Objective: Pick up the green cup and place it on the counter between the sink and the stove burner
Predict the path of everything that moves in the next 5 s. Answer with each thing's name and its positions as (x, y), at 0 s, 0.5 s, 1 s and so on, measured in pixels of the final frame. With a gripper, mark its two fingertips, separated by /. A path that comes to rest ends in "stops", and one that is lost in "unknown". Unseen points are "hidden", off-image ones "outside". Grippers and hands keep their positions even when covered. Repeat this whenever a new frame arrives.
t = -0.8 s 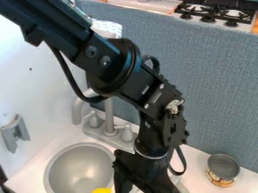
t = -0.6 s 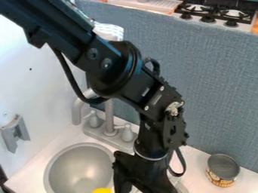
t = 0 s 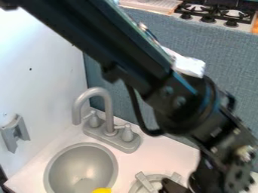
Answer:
green cup: hidden hidden hidden hidden hidden hidden (121, 181) (99, 166) (117, 158) (125, 160) (127, 164)
black robot gripper: outside outside outside outside outside outside outside (105, 172)/(110, 173) (123, 161)/(128, 162) (130, 162)/(135, 163) (129, 163)/(141, 165)

